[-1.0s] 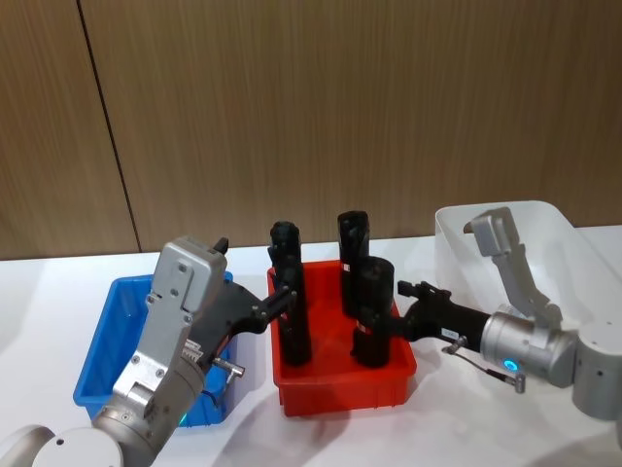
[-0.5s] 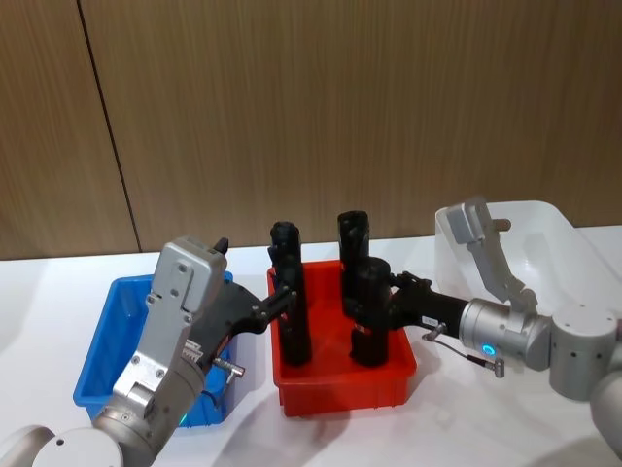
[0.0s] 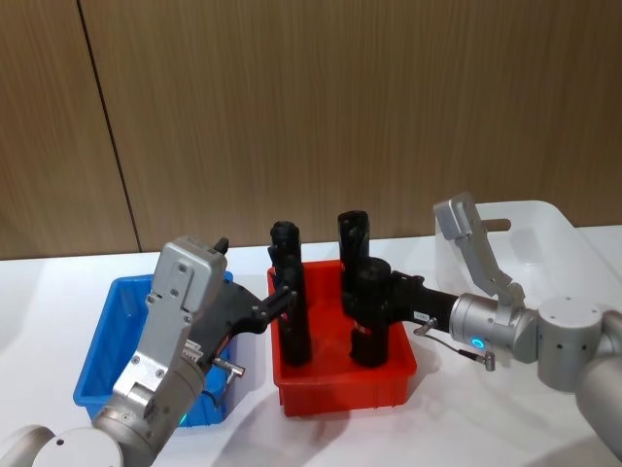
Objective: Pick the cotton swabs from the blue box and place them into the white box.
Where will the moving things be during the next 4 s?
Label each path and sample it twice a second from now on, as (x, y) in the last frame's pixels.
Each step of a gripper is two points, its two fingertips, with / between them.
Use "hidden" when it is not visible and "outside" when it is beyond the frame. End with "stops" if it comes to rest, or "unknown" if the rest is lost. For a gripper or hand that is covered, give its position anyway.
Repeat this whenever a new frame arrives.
short thick black-wrapped cylinder: (370, 311) (368, 312) (376, 285) (404, 239) (449, 199) (495, 186) (523, 232) (516, 306) (520, 307)
clear cotton swab container: hidden hidden hidden (526, 322) (526, 322) (526, 322) (530, 326) (547, 343) (550, 348)
robot's right gripper: (342, 295)/(370, 274) (346, 288)/(364, 275) (355, 262)/(372, 250) (386, 214)/(405, 202) (430, 172)/(451, 160) (478, 157)/(501, 146) (507, 171)/(540, 158) (512, 182)/(561, 165) (516, 182)/(565, 165)

